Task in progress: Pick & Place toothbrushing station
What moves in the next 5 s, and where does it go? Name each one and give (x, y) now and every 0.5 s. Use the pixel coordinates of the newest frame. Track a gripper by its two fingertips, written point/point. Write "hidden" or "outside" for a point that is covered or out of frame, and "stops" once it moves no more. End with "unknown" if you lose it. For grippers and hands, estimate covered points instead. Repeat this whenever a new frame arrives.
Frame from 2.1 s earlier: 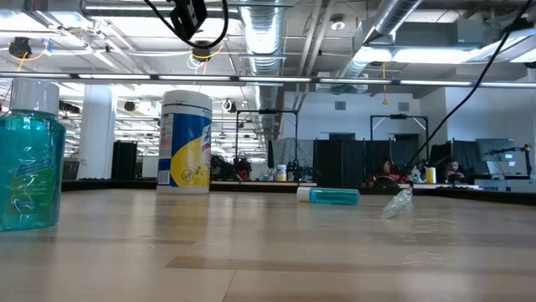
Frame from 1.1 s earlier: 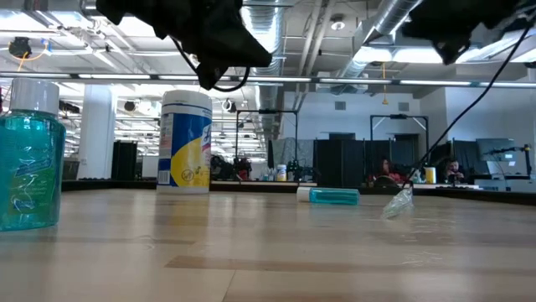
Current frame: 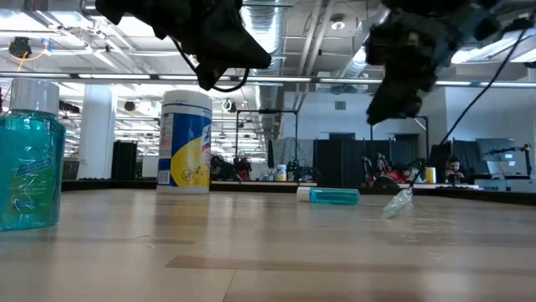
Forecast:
teal mouthwash bottle with white cap: (328, 195) (328, 195) (328, 195) (328, 195) (328, 195) (329, 188) (337, 183) (353, 194) (358, 195) stops
robot's left gripper: (268, 65)/(269, 64) (251, 95)/(251, 94) (248, 93)/(248, 92) (246, 90)/(246, 89) stops
robot's right gripper: (369, 113)/(369, 120) (323, 140)/(324, 143) (304, 163)/(306, 165) (301, 171)/(303, 173) (297, 177)/(299, 179) (297, 177)/(300, 179) (301, 197)/(304, 198) (307, 195)/(308, 196) (319, 181)/(318, 182) (327, 180)/(326, 182) (331, 185)/(330, 186)

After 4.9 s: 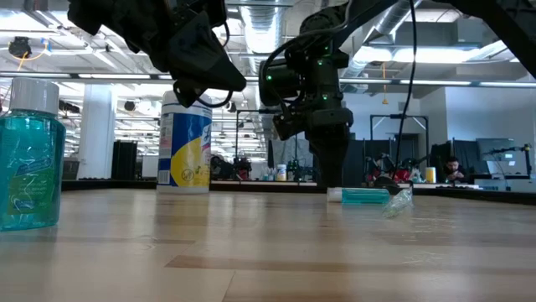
teal mouthwash bottle with white cap: (358, 195) (358, 195) (361, 196) (365, 196) (366, 193) (356, 176) (346, 159) (356, 100) (366, 40) (418, 32) (471, 23)
robot's right gripper: (331, 185)/(330, 186) (329, 186)/(328, 187) (330, 188)/(329, 189) (338, 202)/(336, 202) (339, 203)/(338, 202) (339, 202)/(338, 202) (318, 160)/(317, 161) (312, 92)/(310, 96) (338, 21)/(333, 30) outside outside

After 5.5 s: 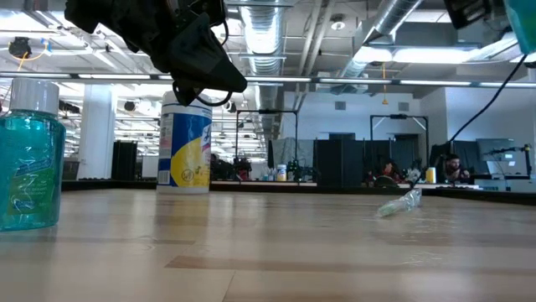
robot's left gripper: (244, 88)/(244, 87) (247, 84)/(247, 83) (256, 68)/(256, 67) stops

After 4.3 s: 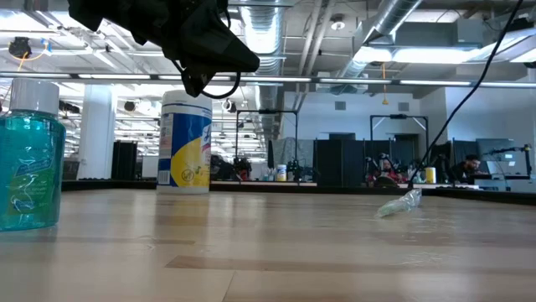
robot's left gripper: (257, 67)/(257, 66) (257, 67)/(257, 66) (257, 67)/(257, 66) (257, 67)/(257, 66) (257, 67)/(257, 66) (257, 67)/(257, 66) (257, 67)/(257, 66) (257, 67)/(257, 66) (257, 67)/(257, 66) (257, 67)/(257, 66) (238, 58)/(238, 57)

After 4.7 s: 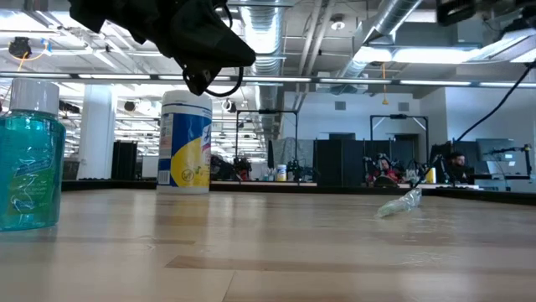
teal mouthwash bottle with white cap: (29, 157) (29, 157) (29, 157) (29, 157) (29, 157) (30, 157) (31, 157) (49, 141) (90, 101) (132, 60) hidden
robot's left gripper: (253, 62)/(253, 60) (219, 43)/(218, 41) (144, 35)/(142, 33) (90, 36)/(82, 27) (90, 61)/(46, 17) (82, 119)/(29, 86) (82, 122)/(38, 97) (78, 119)/(57, 107) (84, 119)/(68, 108) (160, 42)/(150, 24) (217, 0)/outside
robot's right gripper: outside (408, 4)/(400, 10) (385, 35)/(379, 40) (381, 32)/(376, 37) (381, 32)/(376, 37) (381, 32)/(376, 37) (381, 32)/(376, 37) (381, 32)/(376, 37) (381, 32)/(376, 37) (382, 35)/(376, 40) (374, 47)/(370, 51)

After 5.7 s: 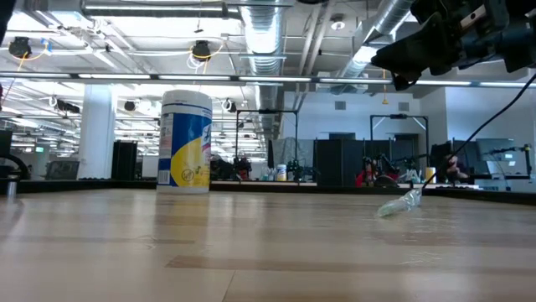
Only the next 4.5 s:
robot's right gripper: (375, 56)/(371, 60) (376, 61)/(372, 65) (377, 64)/(373, 68) (377, 65)/(373, 69) (377, 71)/(373, 75) (376, 74)/(372, 77) (373, 77)/(370, 80) (375, 82)/(371, 85) stops

